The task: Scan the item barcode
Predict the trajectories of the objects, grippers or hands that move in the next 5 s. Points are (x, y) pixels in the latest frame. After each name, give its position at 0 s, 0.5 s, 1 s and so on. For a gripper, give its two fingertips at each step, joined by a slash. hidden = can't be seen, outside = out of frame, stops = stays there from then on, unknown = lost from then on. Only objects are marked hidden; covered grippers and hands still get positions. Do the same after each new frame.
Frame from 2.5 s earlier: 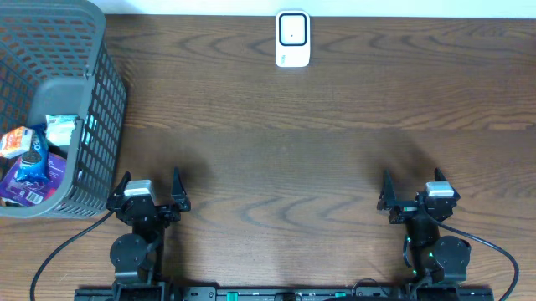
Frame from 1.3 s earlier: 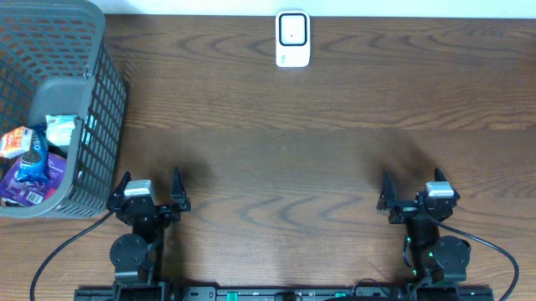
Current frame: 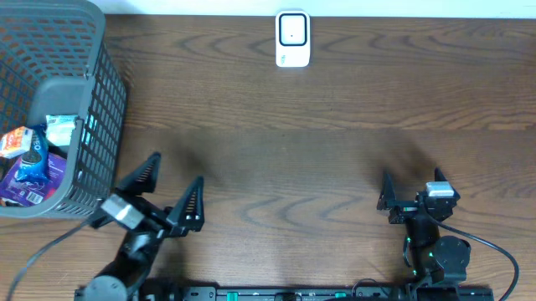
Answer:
purple packet: (33, 179) (33, 179) (33, 179) (33, 179) (33, 179) (33, 179) (38, 168) (52, 142) (74, 156) stops
blue Oreo pack: (33, 155) (33, 155) (33, 155) (33, 155) hidden (33, 155) (36, 149) (41, 135) (49, 131) (49, 131) hidden
small orange pack: (15, 142) (15, 142) hidden hidden (15, 142) (15, 142) (19, 144) (28, 150) (31, 152) (31, 152) hidden
robot's left gripper: (156, 151)/(195, 172) (152, 91)/(194, 92) outside/(47, 31) outside/(10, 94) (26, 162)/(60, 135) (57, 175)/(79, 160) (66, 172)/(67, 171) (49, 117)/(50, 116) (5, 68)/(6, 66) (36, 129)/(58, 89) (76, 158)/(90, 135)

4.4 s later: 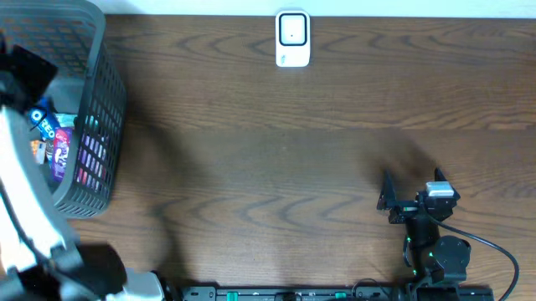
purple packet: (74, 156) (74, 156) (77, 155) (49, 84) (132, 89) (255, 120) (319, 134) (319, 134) (320, 134) (328, 129) (335, 125)
robot's left gripper: (16, 118)/(41, 75) (68, 159)/(88, 125) (81, 147)/(82, 146) (4, 77)/(5, 75) (207, 54)/(209, 54) (306, 112)/(308, 112) (312, 106)/(349, 108) (228, 99)/(259, 94) (263, 153)/(280, 152) (299, 137)/(315, 137) (274, 106)/(276, 105)

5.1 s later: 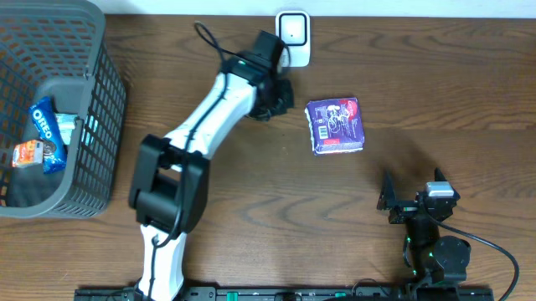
purple packet: (335, 125) (338, 125) (348, 126) (348, 126) (355, 127) (360, 128) stops
robot's left gripper: (284, 108)/(285, 108) (310, 113)/(311, 113) (301, 115)/(302, 115) (306, 130)/(307, 130) (331, 132)/(333, 132) (300, 107)/(302, 106) (94, 31)/(118, 13) (19, 108)/(36, 89) (69, 131)/(82, 118) (74, 136)/(90, 119) (81, 131)/(84, 129)

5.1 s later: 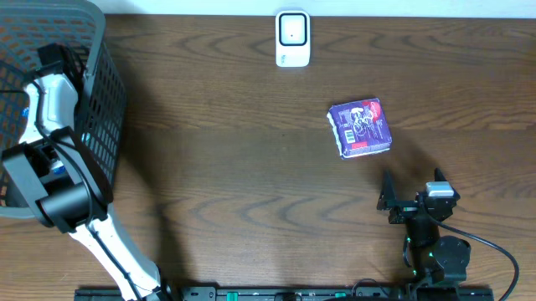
mint green packet: hidden hidden (224, 68) (286, 142) (292, 161) (293, 162) (291, 166) (291, 167) (291, 167) (293, 166) (296, 165)
blue Oreo pack: (46, 137) (57, 136) (67, 134) stops
robot's left gripper: (81, 131)/(83, 128) (45, 57)/(47, 53) (224, 82)/(228, 80) (276, 148)/(291, 148) (241, 144)/(271, 141) (260, 157)/(287, 149) (270, 154)/(286, 149) (255, 115)/(258, 114) (260, 166)/(283, 159) (265, 174)/(283, 168) (260, 168)/(279, 163)

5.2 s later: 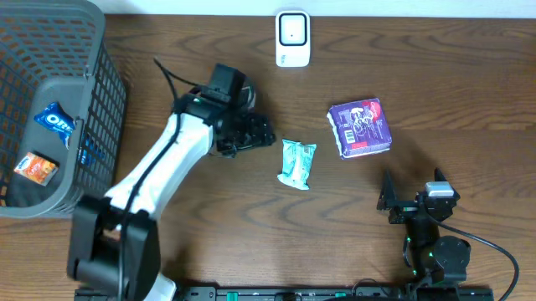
mint green packet: (297, 164) (297, 166) (303, 153) (299, 137) (294, 120) hidden hidden hidden hidden (293, 115) (293, 115)
robot's left gripper: (248, 145)/(274, 139) (279, 172)/(298, 171) (297, 156)/(299, 156) (286, 121)/(294, 120) (258, 124)/(273, 121) (289, 125)/(295, 125) (275, 118)/(282, 119) (321, 123)/(332, 124) (323, 117)/(342, 116) (330, 125)/(348, 123) (336, 124)/(337, 124)

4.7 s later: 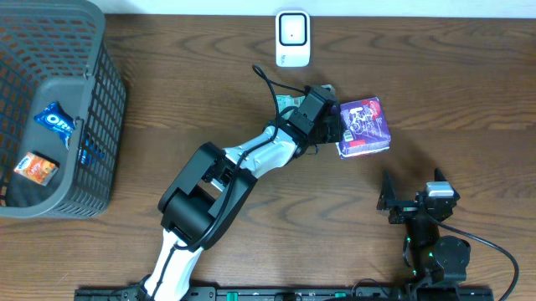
purple packet: (360, 128) (341, 124) (320, 121) (330, 122) (343, 123) (355, 124) (358, 125) (360, 125) (368, 126) stops
mint green packet: (293, 115) (289, 113) (280, 110) (277, 107) (277, 107) (277, 107) (281, 109) (300, 123) (318, 137) stops
robot's left gripper: (335, 125)/(343, 124) (316, 123)/(317, 123) (296, 99)/(300, 99) (317, 118)/(322, 118) (334, 126)/(351, 128) (250, 80)/(267, 78) (256, 108)/(273, 106) (285, 128)/(298, 127) (297, 138)/(318, 134) (240, 84)/(266, 79) (116, 29)/(146, 16)

